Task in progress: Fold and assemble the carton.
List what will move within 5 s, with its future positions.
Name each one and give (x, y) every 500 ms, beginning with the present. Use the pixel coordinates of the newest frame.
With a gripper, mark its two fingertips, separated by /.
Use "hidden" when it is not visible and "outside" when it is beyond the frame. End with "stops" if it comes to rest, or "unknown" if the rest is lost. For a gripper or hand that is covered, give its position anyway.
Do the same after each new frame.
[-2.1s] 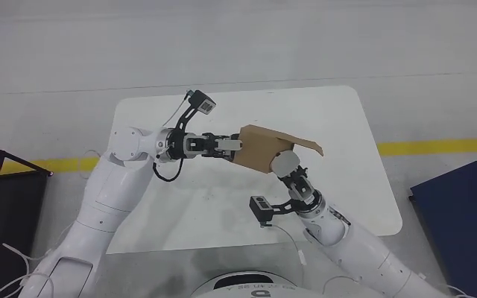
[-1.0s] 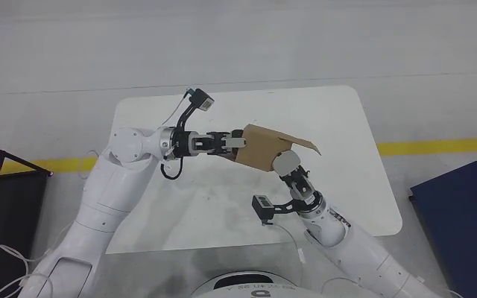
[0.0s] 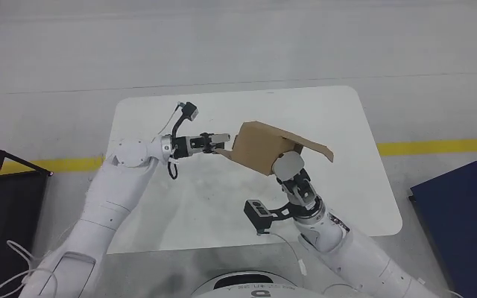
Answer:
robot's left gripper: (225, 143)/(228, 137) (244, 148)/(239, 144) (248, 153)/(240, 150) (254, 155)/(248, 153) (249, 148)/(244, 145) (220, 142)/(209, 137) (238, 150)/(228, 147) (242, 146)/(234, 142) (250, 147)/(244, 144) (255, 146)/(248, 144) (263, 148)/(258, 146)
robot's right gripper: (279, 154)/(279, 154) (282, 156)/(282, 157) (280, 157)/(281, 157) (278, 159)/(278, 159) (277, 157)/(278, 158) (288, 149)/(289, 150) (283, 152)/(283, 152) (281, 154)/(281, 154) (276, 155)/(277, 155) (275, 154)/(275, 154) (283, 153)/(284, 153)

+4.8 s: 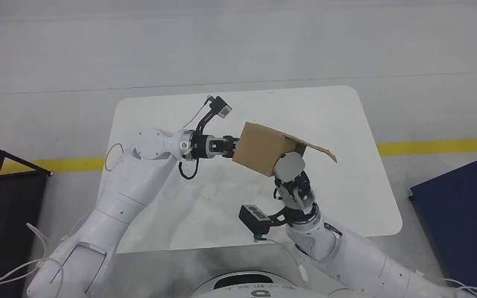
brown cardboard carton: (270, 149) (277, 146) (276, 153) (276, 161) (275, 168) (277, 172) (265, 147) (279, 131) (289, 140) (298, 149) (298, 155)
robot's left gripper: (260, 149)/(255, 147) (263, 147)/(259, 145) (244, 133)/(236, 128) (200, 122)/(182, 116) (181, 119)/(155, 114) stops
robot's right gripper: (280, 154)/(280, 154) (287, 150)/(288, 150) (290, 150)/(291, 150) (282, 160)/(282, 160) (280, 169)/(280, 169) (280, 174)/(281, 174) (271, 146)/(271, 146) (285, 128)/(285, 128) (304, 145)/(303, 145) (301, 146)/(301, 146) (298, 151)/(297, 151)

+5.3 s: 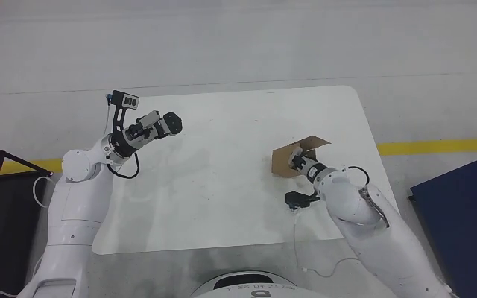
brown cardboard carton: (294, 157) (282, 156) stops
robot's right gripper: (293, 153)/(293, 153) (298, 152)/(282, 143) (298, 147)/(290, 133) (303, 154)/(290, 129) (341, 132)/(347, 96) (363, 99)/(417, 78) (365, 94)/(418, 79) (353, 89)/(395, 77) (350, 89)/(391, 77) (348, 91)/(391, 74) (320, 105)/(357, 71)

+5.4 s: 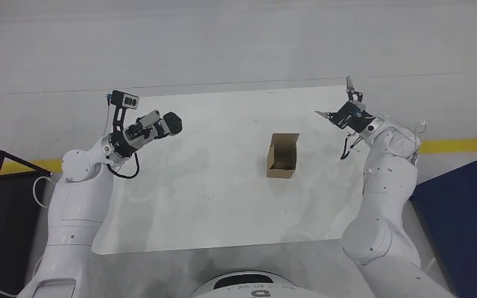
robot's left gripper: (181, 119)/(155, 114) (181, 119)/(155, 114) (181, 119)/(155, 114) (187, 126)/(168, 123) (197, 128)/(180, 125) stops
robot's right gripper: (313, 113)/(345, 77) (313, 113)/(345, 77) (311, 112)/(343, 75) (291, 126)/(314, 88) (331, 106)/(366, 68) (325, 107)/(358, 67) (332, 94)/(367, 55) (332, 95)/(366, 55) (307, 100)/(333, 59) (285, 101)/(307, 61) (285, 101)/(308, 61)

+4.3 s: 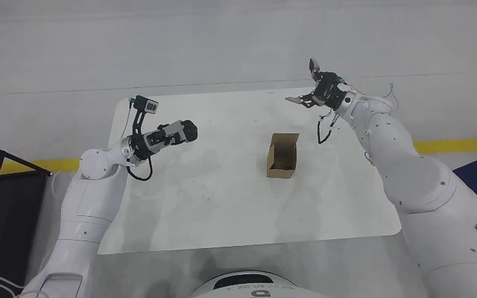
robot's right gripper: (285, 101)/(307, 61) (285, 101)/(307, 61) (300, 105)/(322, 65) (328, 104)/(352, 63) (339, 99)/(341, 73) (349, 97)/(334, 93) (354, 85)/(322, 122) (363, 88)/(332, 129) (333, 88)/(322, 137) (303, 130)/(321, 154) (292, 151)/(318, 165)

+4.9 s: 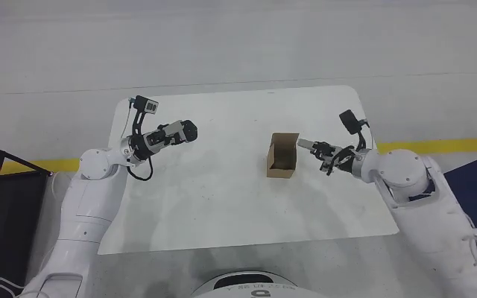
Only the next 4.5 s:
robot's left gripper: (197, 128)/(180, 125) (197, 128)/(180, 125) (197, 128)/(180, 125) (235, 139)/(228, 139) (241, 153)/(238, 154) (264, 158)/(266, 160) (271, 155)/(274, 157) (271, 156)/(274, 157) (262, 149)/(263, 150) (249, 149)/(253, 155)
robot's right gripper: (298, 140)/(320, 160) (292, 149)/(318, 163) (287, 150)/(308, 160) (293, 146)/(319, 160) (292, 145)/(314, 160) (296, 152)/(310, 162) (288, 155)/(301, 162) (282, 157)/(293, 161) (293, 156)/(293, 156) (283, 160)/(290, 161)

